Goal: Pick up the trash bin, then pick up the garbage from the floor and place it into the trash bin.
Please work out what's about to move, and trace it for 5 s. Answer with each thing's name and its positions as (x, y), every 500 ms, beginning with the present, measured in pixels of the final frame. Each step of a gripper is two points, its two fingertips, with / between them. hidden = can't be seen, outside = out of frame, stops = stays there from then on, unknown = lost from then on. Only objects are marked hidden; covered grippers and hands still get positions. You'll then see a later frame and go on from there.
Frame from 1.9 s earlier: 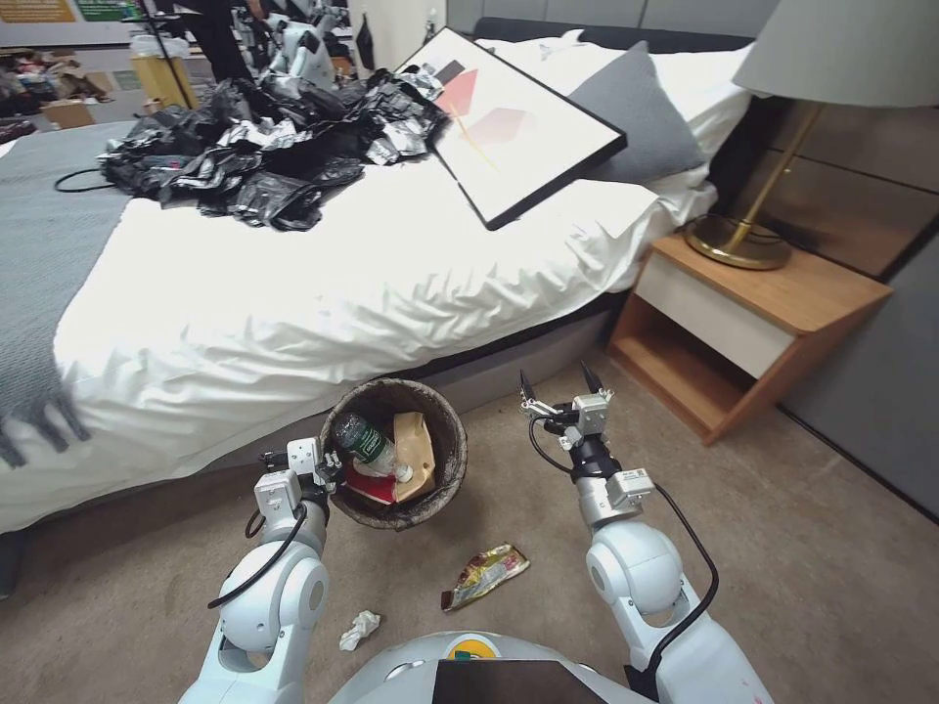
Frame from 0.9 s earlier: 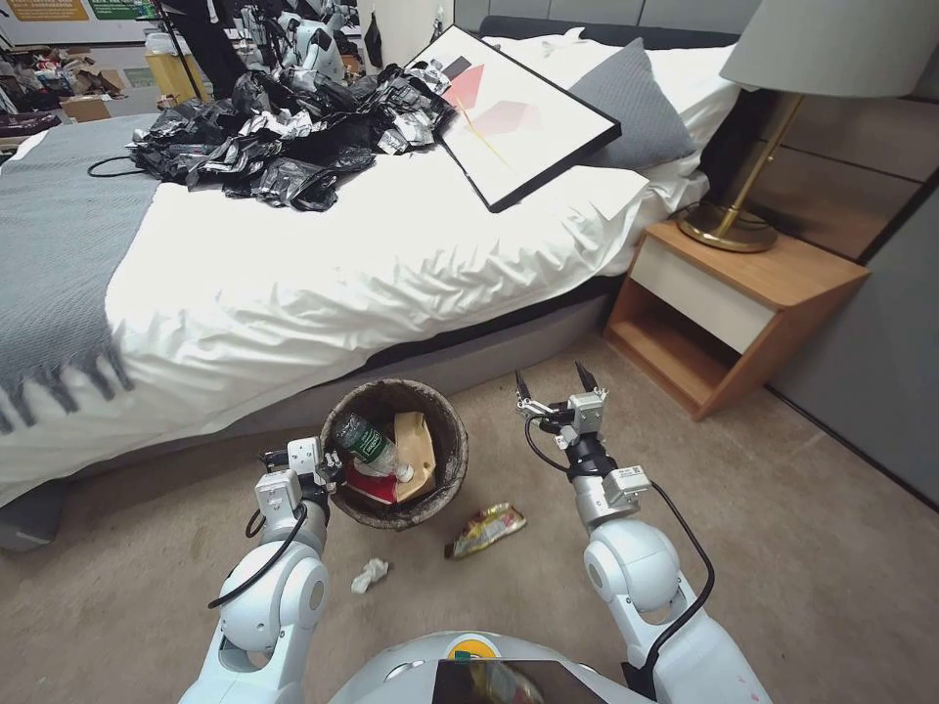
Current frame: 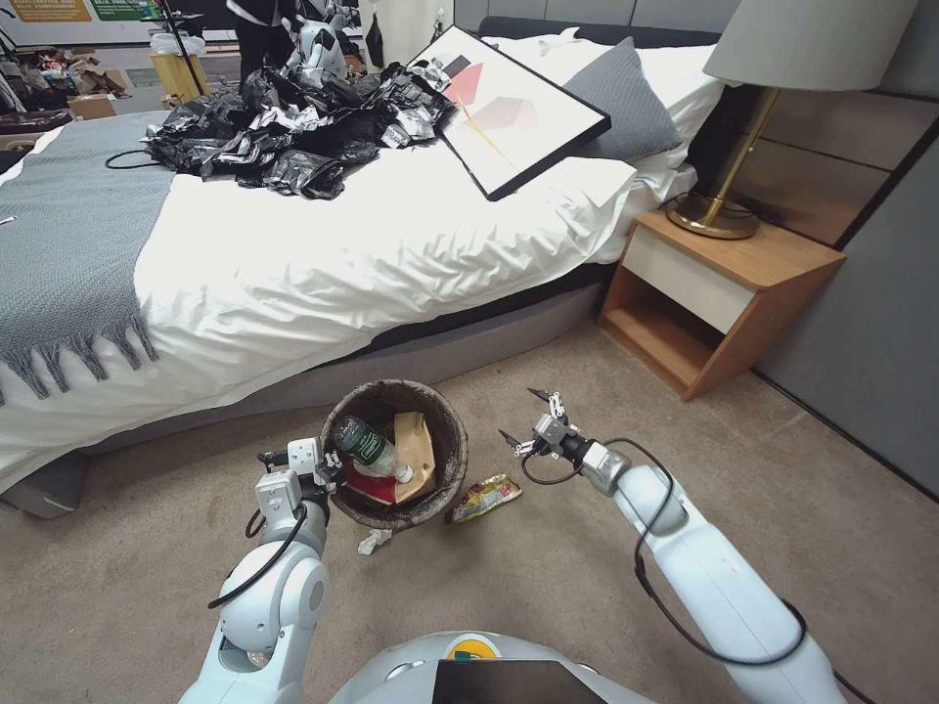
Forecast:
robot's right gripper: (527, 387)/(497, 427) (498, 428)/(488, 471) (482, 458)/(479, 503) (483, 471)/(481, 515) (488, 470)/(483, 512) (486, 464)/(479, 496) (480, 467)/(477, 476) (479, 469)/(479, 469) (478, 468)/(478, 469) (480, 448)/(473, 466) (476, 460)/(463, 491)

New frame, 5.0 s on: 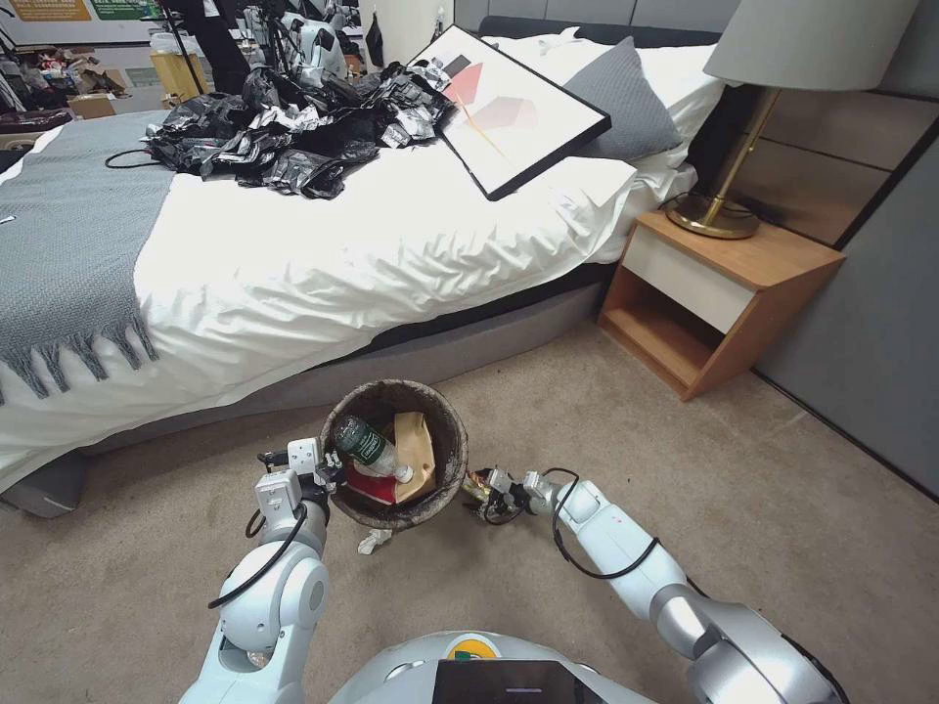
yellow snack wrapper: (480, 491) (478, 480) (478, 461) (458, 354) (370, 337) (355, 439) (371, 446) (369, 458) (369, 466) stops
robot's right gripper: (476, 460)/(463, 491) (476, 481)/(472, 491) (475, 479)/(475, 479) (469, 350)/(469, 351) (399, 314)/(398, 315) (351, 411)/(350, 411) (355, 460)/(349, 469) (375, 431)/(349, 472) (401, 353)/(356, 411) (581, 358)/(524, 373) (567, 384)/(514, 395)

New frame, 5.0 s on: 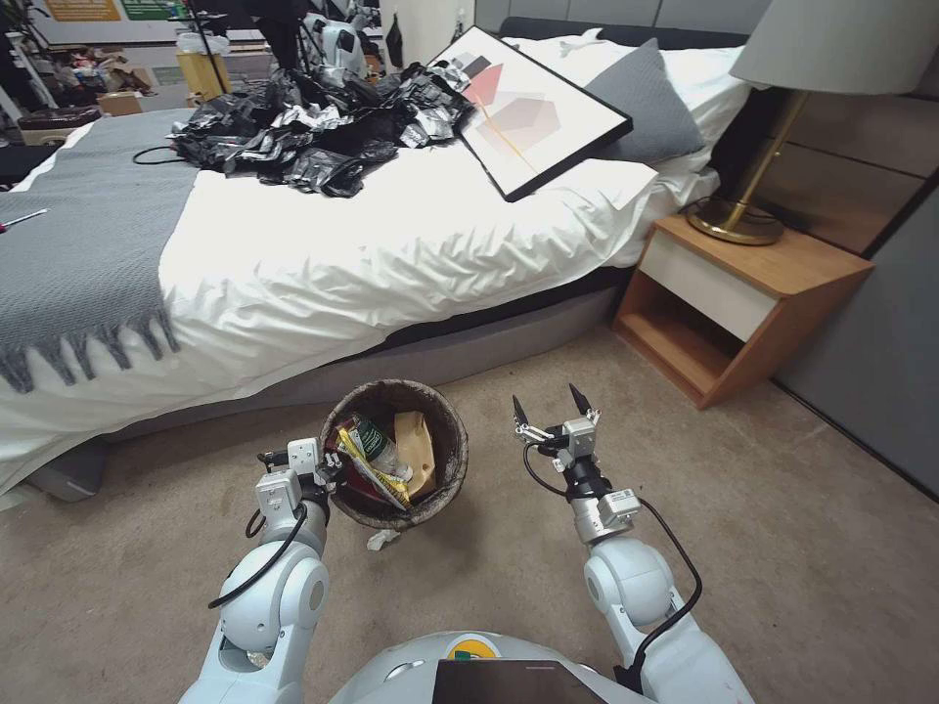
crumpled white tissue: (384, 538) (421, 525) (468, 524) (506, 524) (505, 524) (505, 524) (505, 524) (502, 520) stops
robot's right gripper: (567, 384)/(514, 395) (566, 383)/(512, 394) (563, 381)/(510, 394) (566, 385)/(514, 400) (534, 451)/(510, 494) (530, 486)/(517, 532) (524, 496)/(512, 541) (520, 486)/(508, 530) (509, 483)/(496, 527) (500, 493)/(491, 525) (494, 504)/(492, 512)

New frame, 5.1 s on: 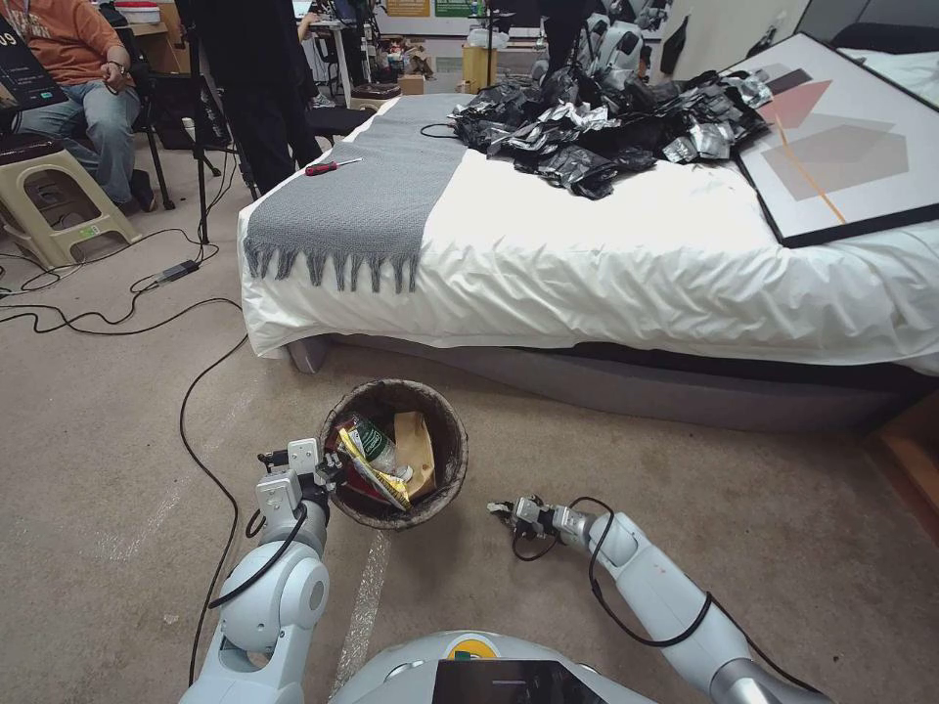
crumpled white tissue: (503, 512) (508, 500) (480, 350) (430, 378) (398, 430) (398, 447) (399, 455) stops
robot's right gripper: (494, 506)/(493, 510) (500, 495)/(500, 496) (486, 335)/(486, 335) (408, 379)/(408, 379) (395, 425)/(395, 426) (406, 405)/(386, 432) (419, 392)/(381, 443) (548, 364)/(492, 386) (561, 381)/(507, 396) (555, 382)/(501, 395) (552, 381)/(498, 395)

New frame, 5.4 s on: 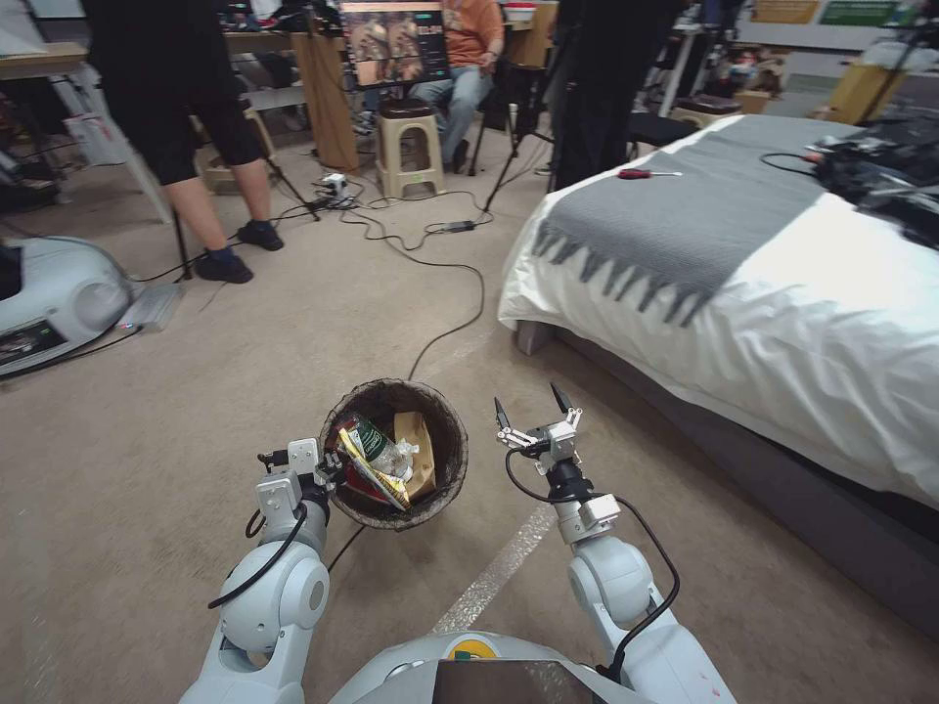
round trash bin with dark liner: (393, 453) (393, 453) (393, 453) (393, 453) (393, 454) (392, 455) (392, 456) (379, 464) (362, 478) (377, 499) (402, 453)
yellow snack wrapper: (371, 468) (371, 468) (371, 468) (371, 468) (371, 468) (370, 469) (370, 470) (358, 479) (343, 493) (359, 507) (380, 461)
crumpled white tissue: (402, 455) (401, 455) (401, 455) (402, 455) (402, 455) (401, 456) (401, 457) (389, 468) (374, 483) (387, 483) (406, 463)
robot's left gripper: (333, 439)/(334, 439) (333, 439)/(334, 439) (334, 439)/(334, 439) (334, 439)/(334, 439) (333, 439)/(334, 439) (333, 439)/(334, 439) (333, 439)/(334, 439) (332, 442)/(332, 442) (310, 492)/(310, 492) (312, 509)/(333, 500) (298, 499)/(347, 480)
robot's right gripper: (549, 383)/(495, 398) (545, 385)/(493, 401) (544, 387)/(491, 404) (542, 388)/(489, 406) (540, 389)/(488, 408) (542, 387)/(489, 406) (545, 386)/(492, 405) (545, 385)/(493, 404) (543, 387)/(491, 406) (539, 390)/(487, 411) (534, 392)/(482, 414)

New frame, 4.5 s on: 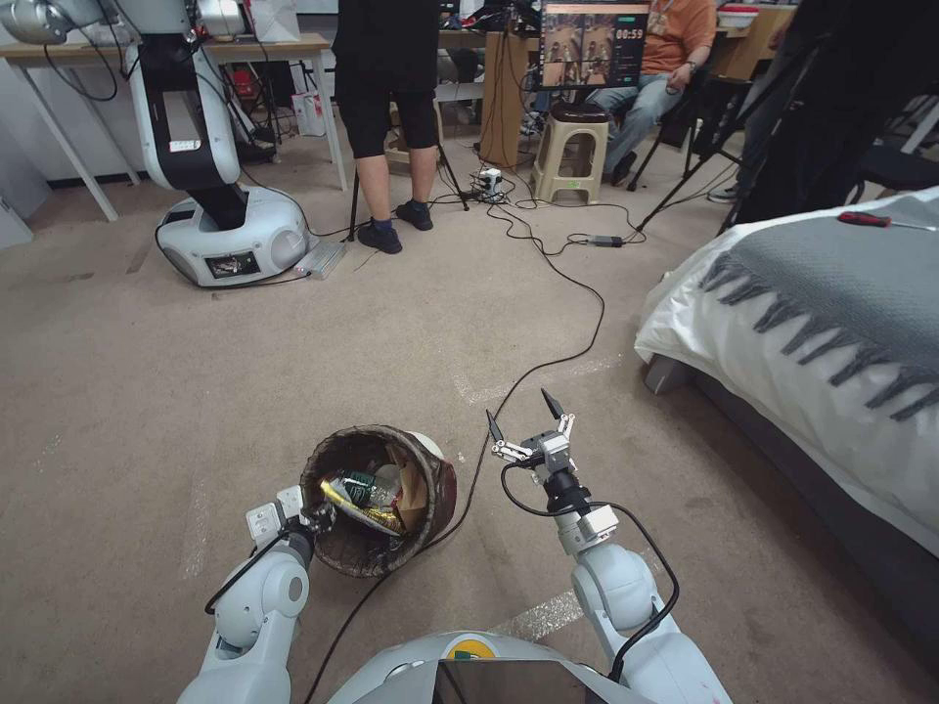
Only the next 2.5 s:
round trash bin with dark liner: (377, 499) (402, 453) (414, 444) stops
yellow snack wrapper: (359, 507) (380, 461) (399, 437) stops
crumpled white tissue: (387, 483) (406, 463) (415, 455) stops
robot's left gripper: (312, 509)/(333, 500) (298, 499)/(347, 480) (298, 481)/(352, 462) (292, 431)/(350, 418) (285, 409)/(350, 407) (285, 410)/(350, 408)

